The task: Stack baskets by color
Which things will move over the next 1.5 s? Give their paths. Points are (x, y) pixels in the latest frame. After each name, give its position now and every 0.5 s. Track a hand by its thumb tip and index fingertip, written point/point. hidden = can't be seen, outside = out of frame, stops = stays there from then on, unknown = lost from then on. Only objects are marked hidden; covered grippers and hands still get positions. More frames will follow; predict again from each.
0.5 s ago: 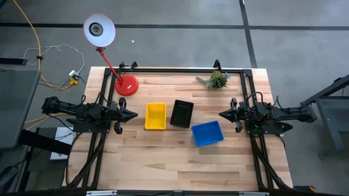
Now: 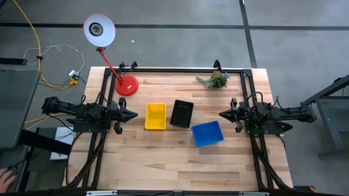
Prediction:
human hand: (0, 171)/(7, 169) (5, 166)/(16, 168) (3, 170)/(13, 171) (4, 170)/(14, 171)

